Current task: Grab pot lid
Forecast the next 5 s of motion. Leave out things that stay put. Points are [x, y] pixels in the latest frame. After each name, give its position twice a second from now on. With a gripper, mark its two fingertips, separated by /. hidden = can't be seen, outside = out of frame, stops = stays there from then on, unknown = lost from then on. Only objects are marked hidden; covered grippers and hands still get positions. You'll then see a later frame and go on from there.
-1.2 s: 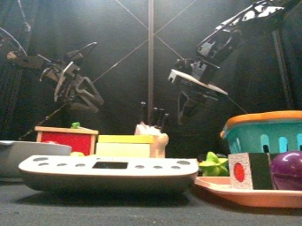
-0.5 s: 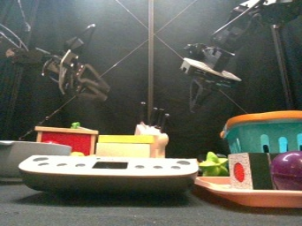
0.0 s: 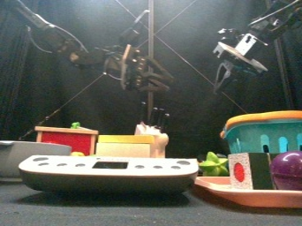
left gripper: [173, 79]/[169, 89] [209, 116]/[199, 121] [218, 135]/[208, 139] [222, 145]/[211, 149] [225, 151]/[212, 153] [227, 156]/[214, 159] [228, 158]/[215, 161] [228, 160]/[216, 162] [227, 161]/[217, 163] [226, 161]/[218, 163] [226, 153]/[217, 155]
right gripper: [214, 93]/[218, 92] [223, 95]/[227, 94] [224, 98]/[228, 98] [224, 100]/[228, 100] [225, 101]/[228, 101] stops

